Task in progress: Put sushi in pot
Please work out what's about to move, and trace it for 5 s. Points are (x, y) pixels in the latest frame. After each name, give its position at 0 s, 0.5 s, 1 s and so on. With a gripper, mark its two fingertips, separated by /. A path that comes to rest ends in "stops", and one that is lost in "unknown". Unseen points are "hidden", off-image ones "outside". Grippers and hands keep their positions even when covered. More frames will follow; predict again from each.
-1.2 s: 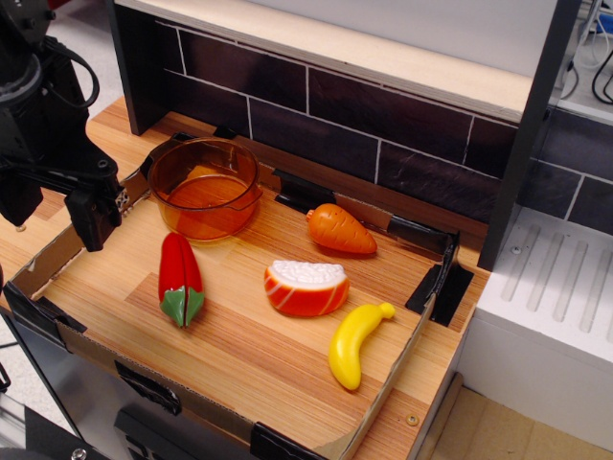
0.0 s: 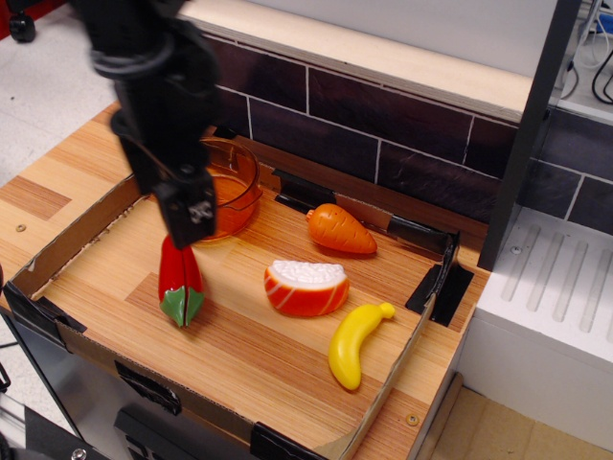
salmon sushi toy: (306, 287) (306, 287) (306, 287) (306, 287) (306, 288) (297, 277) (261, 218) (193, 151) (191, 153) (202, 171) (200, 189)
black robot gripper: (193, 241)/(149, 195) (244, 256)/(209, 205) (281, 275)/(251, 219) (297, 298)/(268, 240) (306, 313)/(282, 261) (297, 304)/(282, 266) (257, 250)/(241, 213) (198, 176)/(179, 144) (199, 174)/(178, 145) (211, 189)/(186, 163) (211, 203)/(179, 180)

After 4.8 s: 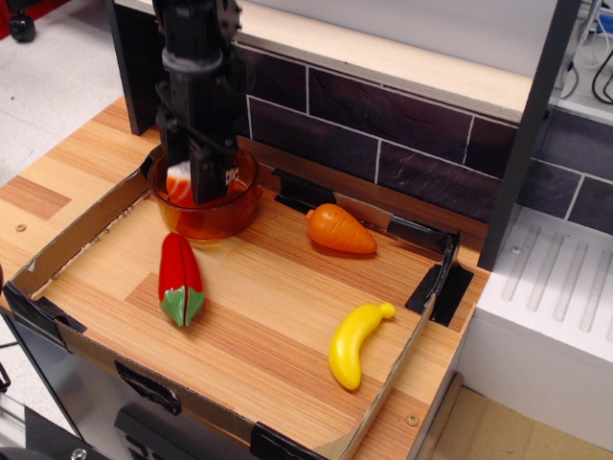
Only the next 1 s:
salmon sushi toy: (201, 184) (199, 196) (199, 197)
black robot gripper: (211, 200)/(186, 176) (212, 206)/(170, 187) (198, 117)/(153, 98)

